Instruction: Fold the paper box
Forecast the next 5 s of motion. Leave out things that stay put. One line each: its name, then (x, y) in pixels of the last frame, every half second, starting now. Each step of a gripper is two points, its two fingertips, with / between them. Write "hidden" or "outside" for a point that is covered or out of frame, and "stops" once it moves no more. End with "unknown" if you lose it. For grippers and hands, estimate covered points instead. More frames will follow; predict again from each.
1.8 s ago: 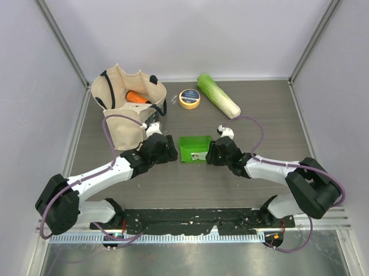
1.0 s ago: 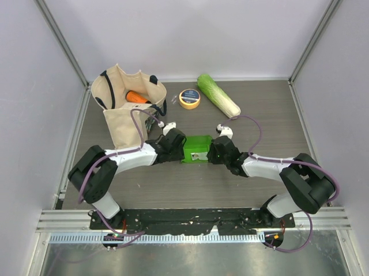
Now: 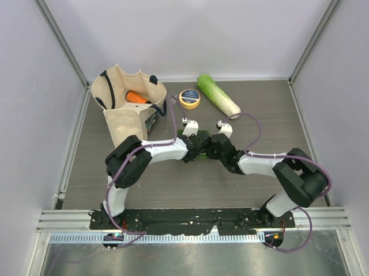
green paper box: (194, 144) (193, 146) (194, 149) (195, 151) (193, 151) (193, 151) (193, 150) (195, 154) (197, 159) stops
robot's left gripper: (181, 150)/(181, 150) (178, 153)/(183, 153) (175, 154)/(190, 156) (164, 155)/(184, 159) (170, 147)/(184, 150) (178, 146)/(179, 147) (182, 142)/(182, 142) (183, 146)/(183, 146) (182, 153)/(183, 153) stops
robot's right gripper: (206, 150)/(207, 150) (205, 151)/(206, 151) (205, 152)/(208, 152) (206, 152)/(215, 150) (204, 145)/(211, 141) (204, 142)/(204, 141) (208, 144)/(208, 144) (208, 149)/(208, 149) (208, 157)/(209, 157) (206, 168)/(216, 167) (211, 154)/(220, 162)

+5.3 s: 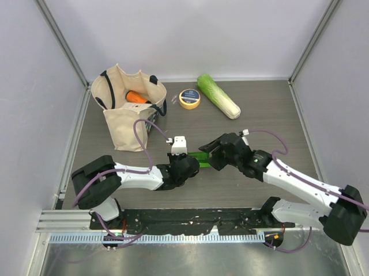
green paper box: (198, 160) (199, 160) (199, 158) (200, 156) (202, 157) (206, 158) (208, 158) (208, 158) (208, 158) (205, 157) (203, 155)
robot's left gripper: (182, 156)/(182, 156) (182, 156)/(182, 156) (182, 157)/(182, 157) (171, 164)/(187, 166) (190, 160)/(194, 160) (198, 164)/(199, 164) (200, 163)/(201, 164) (200, 163)/(201, 164) (200, 163)/(201, 164) (196, 162)/(203, 163) (174, 156)/(188, 152)
robot's right gripper: (201, 149)/(206, 159) (198, 151)/(200, 157) (197, 154)/(197, 154) (203, 160)/(203, 160) (204, 163)/(204, 163) (209, 166)/(211, 170) (214, 145)/(222, 147) (211, 152)/(218, 153) (215, 153)/(222, 154) (216, 152)/(217, 152) (215, 152)/(216, 152)

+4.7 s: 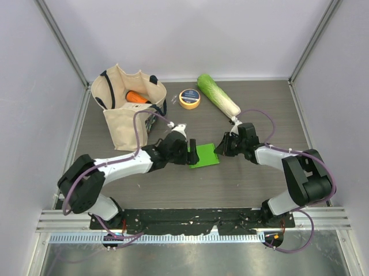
green paper box: (204, 156) (202, 155) (202, 154) (203, 153) (204, 153) (202, 156) (197, 157) (193, 160) (192, 160) (191, 168) (198, 171)
robot's left gripper: (184, 158)/(198, 159) (178, 159)/(191, 154) (185, 157)/(195, 152) (189, 157)/(196, 152) (192, 156)/(196, 152) (193, 159)/(196, 155) (183, 165)/(184, 160) (181, 166)/(182, 161) (179, 167)/(180, 162) (173, 168)/(178, 158) (160, 157)/(164, 156)
robot's right gripper: (215, 152)/(216, 152) (215, 151)/(215, 151) (215, 150)/(216, 150) (216, 149)/(217, 150) (217, 148)/(218, 148) (212, 143)/(222, 140) (198, 172)/(205, 155) (194, 176)/(197, 160) (191, 169)/(193, 157) (191, 170)/(192, 164) (198, 175)/(200, 169)

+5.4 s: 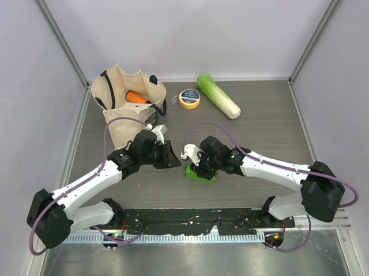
robot's left gripper: (176, 163)/(180, 163) (183, 164)/(187, 164) (186, 165)/(189, 166) (185, 168)/(185, 168) (185, 167)/(186, 167) (181, 168)/(189, 169) (177, 164)/(186, 165) (180, 164)/(186, 165) stops

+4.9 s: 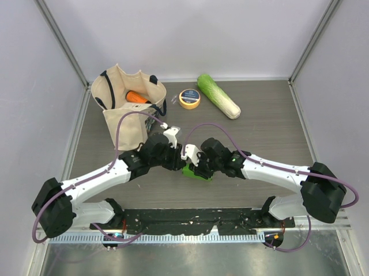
robot's right gripper: (195, 174)/(197, 168) (195, 174)/(197, 168) (195, 174)/(197, 168) (194, 173)/(196, 167) (193, 172)/(195, 166) (191, 172)/(199, 160) (204, 158)/(214, 156) (211, 171)/(217, 170) (212, 172)/(214, 171) (212, 171)/(212, 171) (210, 173)/(210, 173)

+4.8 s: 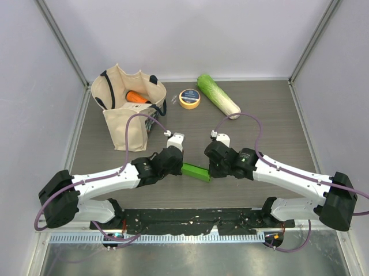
green paper box: (195, 172) (197, 172) (197, 173) (199, 173) (201, 172) (202, 172) (203, 171) (204, 170) (205, 168) (205, 165) (205, 164)
robot's left gripper: (182, 165)/(182, 165) (183, 166)/(183, 166) (183, 166)/(184, 166) (184, 167)/(184, 167) (186, 167)/(187, 167) (187, 167)/(187, 167) (188, 168)/(189, 168) (189, 168)/(189, 168) (189, 168)/(191, 169) (179, 170)/(193, 175) (184, 166)/(195, 169)
robot's right gripper: (210, 173)/(210, 173) (211, 174)/(211, 174) (211, 177)/(211, 177) (206, 180)/(213, 178) (208, 168)/(219, 179) (206, 168)/(209, 182) (208, 165)/(209, 178) (209, 165)/(210, 173) (210, 164)/(210, 169) stops

